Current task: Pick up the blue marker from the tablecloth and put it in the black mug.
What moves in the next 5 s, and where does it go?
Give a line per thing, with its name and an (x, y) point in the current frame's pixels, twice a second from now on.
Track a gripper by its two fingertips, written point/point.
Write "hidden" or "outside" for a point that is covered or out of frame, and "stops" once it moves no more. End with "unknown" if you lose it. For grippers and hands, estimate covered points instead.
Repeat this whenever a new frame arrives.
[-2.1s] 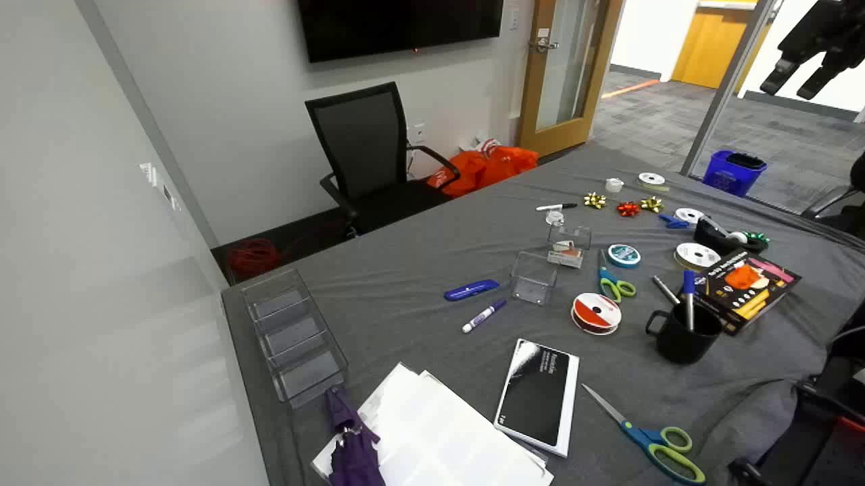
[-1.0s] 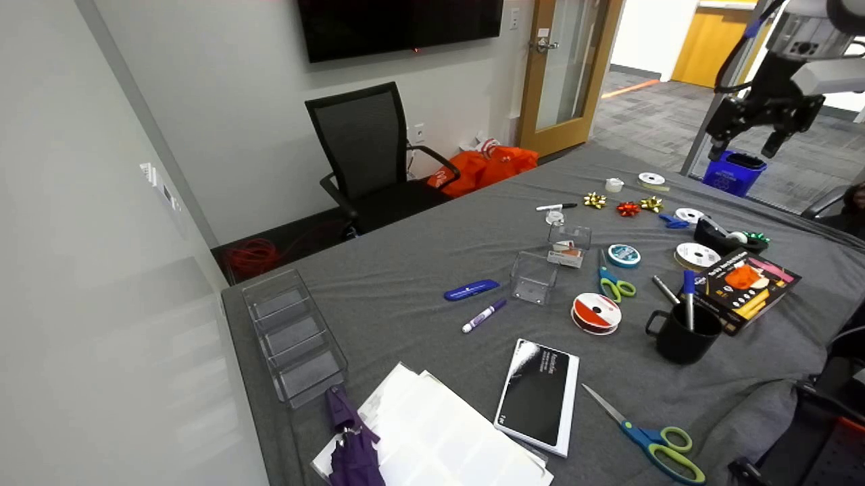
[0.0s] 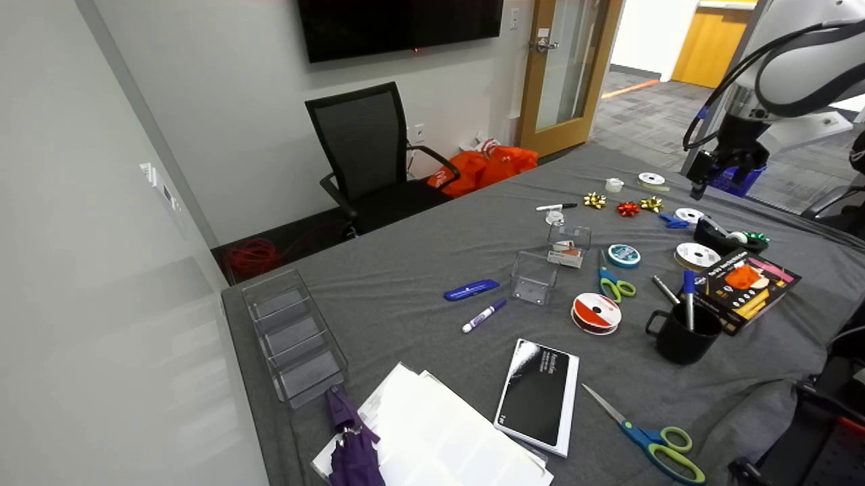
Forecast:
blue marker with grey barrel: (672, 296) (672, 296) (672, 296) (672, 296) (672, 296) (672, 296) (672, 297) (672, 298) (673, 298) (685, 295) (695, 292)
gripper: (733, 185)/(698, 196) (731, 204)/(696, 215) (711, 239)/(679, 248) (694, 248)/(662, 254) (688, 257)/(656, 263) (686, 270)/(653, 276) (679, 275)/(646, 279) (671, 280)/(647, 283) (661, 282)/(654, 283) (663, 282)/(657, 283) (674, 270)/(668, 270)

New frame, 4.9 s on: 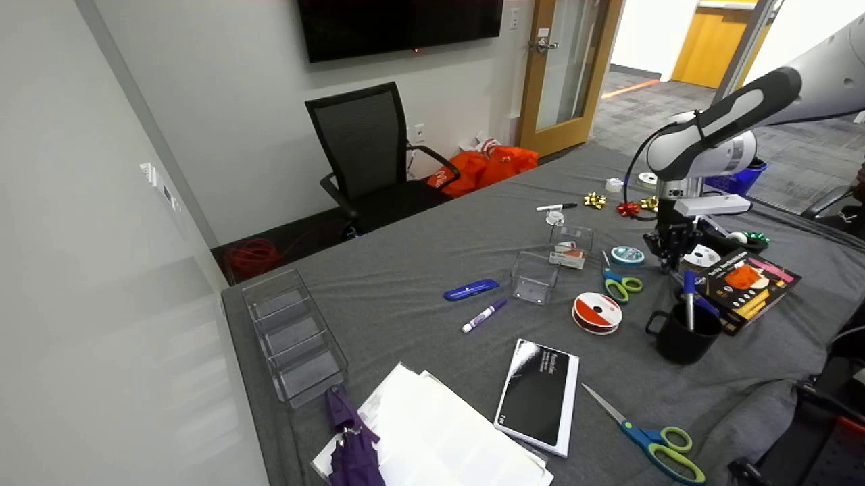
blue marker with grey barrel: (695, 293) (697, 289) (685, 283) (666, 267) (658, 266) (651, 268) stops
black mug: (687, 332) (687, 332) (687, 332) (680, 325) (674, 319) stops
blue marker with white barrel: (689, 305) (689, 305) (689, 305) (682, 299) (677, 293) stops
gripper: (673, 272)/(667, 272) (675, 266)/(669, 267) (668, 262)/(662, 262) (657, 246)/(651, 246) (651, 242)/(645, 242) (648, 236)/(642, 236) (645, 226)/(644, 226) (673, 237)/(656, 239) (681, 251)/(653, 255) (673, 267)/(645, 272) (663, 276)/(648, 277)

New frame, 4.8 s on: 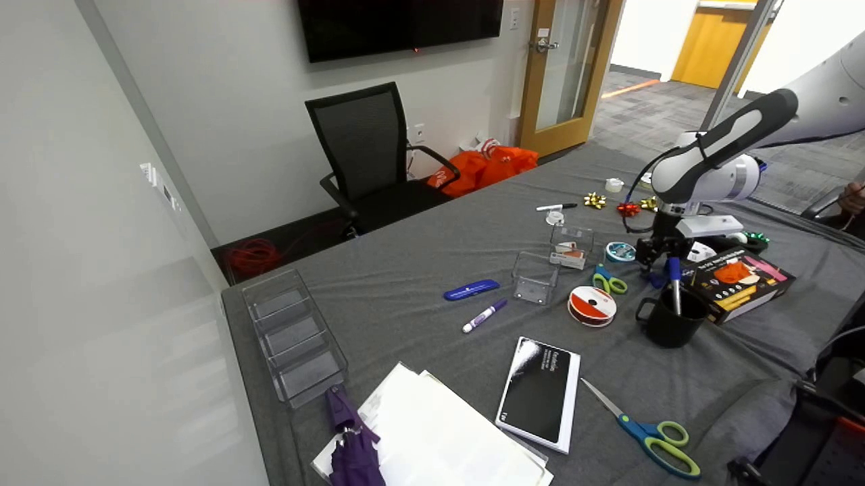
blue marker with grey barrel: (649, 266) (652, 265) (654, 252) (658, 237) (654, 224) (658, 231) (664, 238) (680, 243) (693, 248) (690, 259) (687, 276)
gripper: (667, 274)/(646, 277) (660, 274)/(653, 275) (667, 264)/(661, 265) (672, 248)/(666, 248) (664, 233)/(657, 232) (654, 228)/(648, 227) (680, 255)/(675, 256) (701, 267)/(698, 268) (703, 265)/(702, 267) (699, 278)/(699, 281) (694, 292)/(696, 296)

